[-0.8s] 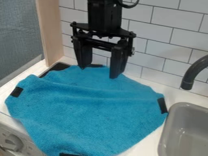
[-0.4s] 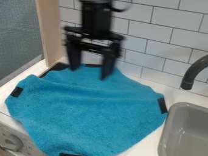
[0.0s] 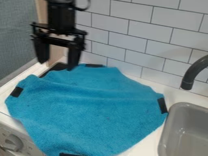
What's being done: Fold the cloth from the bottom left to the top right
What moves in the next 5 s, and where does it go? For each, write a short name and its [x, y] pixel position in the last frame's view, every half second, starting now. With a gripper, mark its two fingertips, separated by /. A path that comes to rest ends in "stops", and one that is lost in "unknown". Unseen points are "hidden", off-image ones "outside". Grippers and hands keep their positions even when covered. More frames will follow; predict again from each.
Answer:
blue cloth: [86, 108] [86, 108] [86, 108] [86, 108] [86, 108] [86, 108] [85, 108] [84, 108] [83, 107] [84, 107] [91, 109]
black robot gripper: [42, 63]/[70, 70] [22, 71]/[48, 77] [8, 78]/[33, 83] [4, 84]/[28, 89] [0, 90]/[23, 95] [4, 92]/[23, 96] [14, 95]/[19, 97] [14, 96]/[17, 96] [14, 95]/[17, 96] [27, 82]/[30, 82] [58, 82]/[61, 82]

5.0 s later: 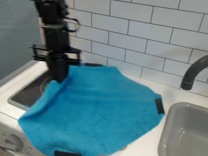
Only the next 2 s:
blue cloth: [91, 109] [94, 110] [96, 111] stops
black robot gripper: [58, 82]/[61, 82] [80, 93]/[84, 94] [90, 99]/[101, 102] [86, 95]/[110, 99] [83, 78]/[112, 82]

